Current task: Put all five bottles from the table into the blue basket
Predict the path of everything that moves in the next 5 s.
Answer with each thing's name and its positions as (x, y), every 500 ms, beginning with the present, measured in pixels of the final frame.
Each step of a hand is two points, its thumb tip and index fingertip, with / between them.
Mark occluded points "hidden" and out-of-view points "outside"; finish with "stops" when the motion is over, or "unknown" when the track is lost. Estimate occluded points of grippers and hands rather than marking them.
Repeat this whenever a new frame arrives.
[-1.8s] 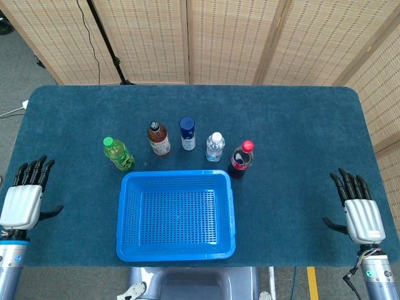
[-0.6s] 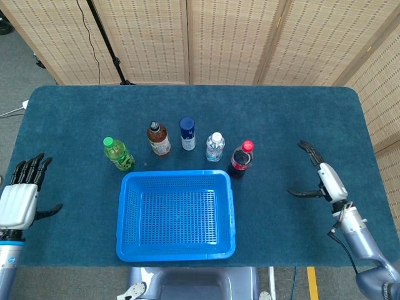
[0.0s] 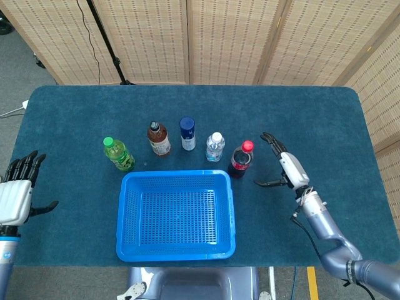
cola bottle with red cap: (241, 160) (241, 160) (241, 163) (235, 165) (216, 214) (217, 224) (216, 223) (208, 209) (206, 206) stops
left robot hand: (57, 202)/(44, 156) (55, 201)/(41, 155) (54, 201)/(39, 155) (55, 202)/(41, 156) (54, 202)/(39, 155) (55, 203)/(41, 156) (54, 203)/(40, 156) (53, 203)/(39, 156) (53, 202)/(38, 155) stops
right robot hand: (255, 181)/(261, 136) (233, 174)/(237, 136) (228, 168)/(238, 148) (225, 176)/(229, 151) (209, 227)/(207, 201) (215, 235)/(202, 195) (224, 218)/(217, 166) (243, 180)/(246, 130) (236, 168)/(239, 122) (222, 164)/(223, 123) (209, 161)/(211, 125)

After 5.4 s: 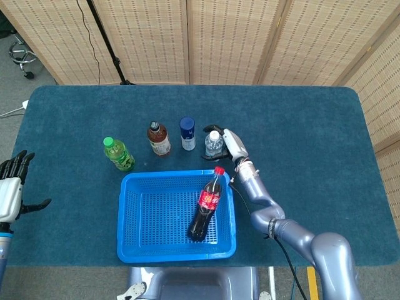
cola bottle with red cap: (206, 206) (206, 206) (206, 206) (206, 206) (206, 206) (207, 206) (205, 207) (202, 209) (189, 215) (185, 216) (184, 216)
clear water bottle with white cap: (214, 146) (220, 146) (222, 149) (218, 189) (217, 220) (221, 232) (217, 235) (214, 236) stops
left robot hand: (50, 200)/(34, 154) (51, 201)/(35, 154) (53, 202)/(38, 156) (54, 203)/(39, 157) (54, 204)/(40, 157) (56, 204)/(41, 157) (55, 204)/(40, 157) (54, 204)/(38, 157) (52, 201)/(35, 155) (48, 199)/(31, 154) (46, 197)/(27, 153)
right robot hand: (202, 156)/(204, 130) (208, 146)/(214, 132) (210, 154)/(215, 136) (207, 202)/(205, 182) (209, 236)/(201, 210) (215, 249)/(202, 213) (219, 213)/(204, 169) (227, 168)/(222, 117) (214, 151)/(214, 107) (197, 148)/(199, 107) (183, 145)/(188, 110)

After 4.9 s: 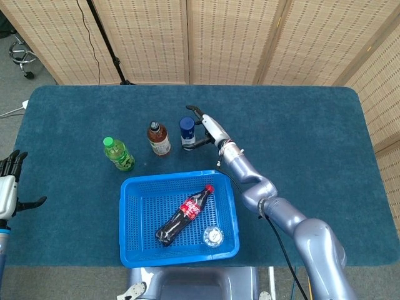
blue and white bottle: (188, 134) (191, 139) (198, 132) (201, 144) (205, 171) (210, 194) (210, 198) stops
left robot hand: (46, 197)/(27, 153) (46, 197)/(28, 153) (50, 200)/(32, 155) (52, 202)/(35, 156) (52, 203)/(36, 156) (52, 203)/(36, 157) (52, 201)/(35, 155) (57, 193)/(37, 146) (71, 176)/(53, 129) (99, 172)/(90, 127) (111, 166)/(104, 128)
right robot hand: (182, 146)/(187, 107) (185, 138)/(191, 120) (193, 134)/(197, 115) (198, 149)/(200, 128) (203, 178)/(201, 156) (210, 201)/(201, 178) (228, 199)/(207, 159) (272, 183)/(263, 136) (321, 204)/(324, 159) (326, 204)/(333, 160) (324, 204)/(331, 160)

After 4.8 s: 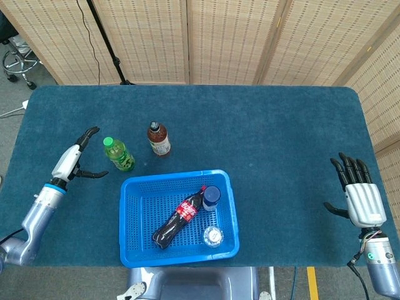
green bottle with green cap: (119, 154) (118, 151) (116, 146) (121, 152) (171, 205) (178, 224) (174, 235) stops
left robot hand: (107, 172)/(99, 129) (116, 158)/(111, 127) (114, 146)/(112, 126) (117, 157)/(123, 134) (170, 214)/(185, 191) (177, 231)/(196, 198) (151, 211)/(159, 156) (108, 163)/(91, 117) (130, 150)/(117, 109) (152, 146)/(142, 108) (157, 134)/(155, 110)
right robot hand: (324, 204)/(331, 159) (323, 205)/(330, 160) (321, 206)/(328, 161) (321, 206)/(327, 161) (322, 206)/(329, 161) (322, 206)/(329, 161) (319, 207)/(326, 162) stops

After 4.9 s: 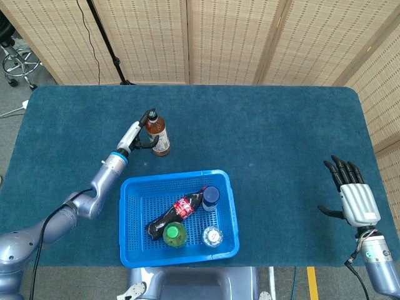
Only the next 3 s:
blue and white bottle: (211, 198) (211, 198) (211, 198) (211, 198) (213, 206) (215, 216) (214, 216)
green bottle with green cap: (175, 235) (175, 235) (175, 235) (175, 235) (181, 235) (191, 234) (191, 234)
brown tea bottle with white label: (158, 134) (157, 129) (157, 137) (163, 174) (166, 199) (164, 204) (164, 204)
left robot hand: (157, 136)/(156, 110) (157, 129)/(154, 108) (152, 144)/(164, 116) (159, 182)/(175, 156) (157, 208)/(173, 172) (125, 205)/(133, 155) (92, 194)/(91, 147)

